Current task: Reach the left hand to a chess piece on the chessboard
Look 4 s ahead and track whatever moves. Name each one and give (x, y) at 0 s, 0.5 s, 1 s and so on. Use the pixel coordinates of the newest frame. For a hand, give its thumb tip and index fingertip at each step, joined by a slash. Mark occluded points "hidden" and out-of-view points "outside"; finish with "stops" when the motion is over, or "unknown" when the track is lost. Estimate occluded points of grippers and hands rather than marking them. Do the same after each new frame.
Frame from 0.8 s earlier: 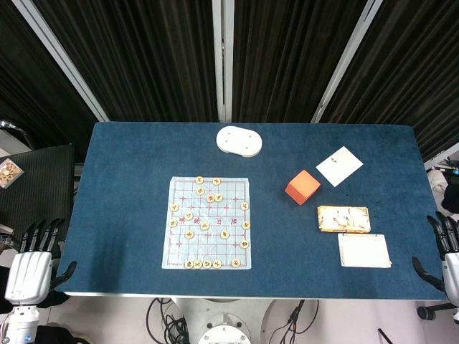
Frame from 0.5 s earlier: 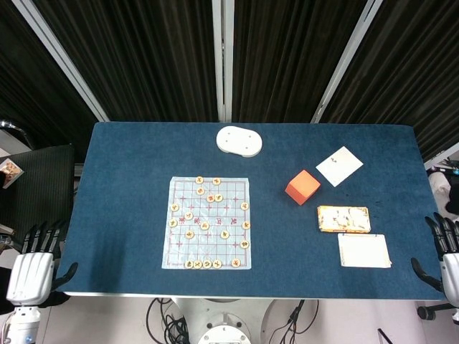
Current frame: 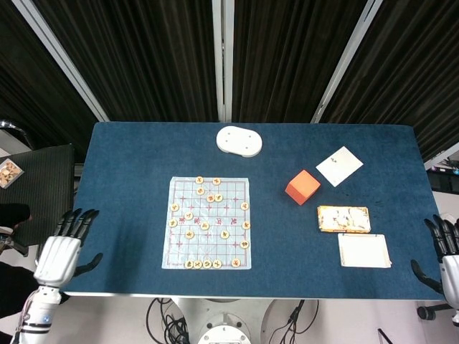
left hand: (102, 254)/(98, 211) (151, 230)/(158, 198) (166, 234)/(171, 210) (170, 233)/(174, 214) (172, 230)/(175, 217) (173, 226)/(176, 216) (174, 223)/(177, 213) (175, 221)/(179, 211) (175, 221)/(179, 210)
right hand: (412, 260)/(425, 219) (417, 259)/(432, 218) (422, 259)/(437, 217) (422, 259)/(437, 218) (422, 259)/(437, 218) (423, 260)/(438, 218) (424, 260)/(440, 219) stops

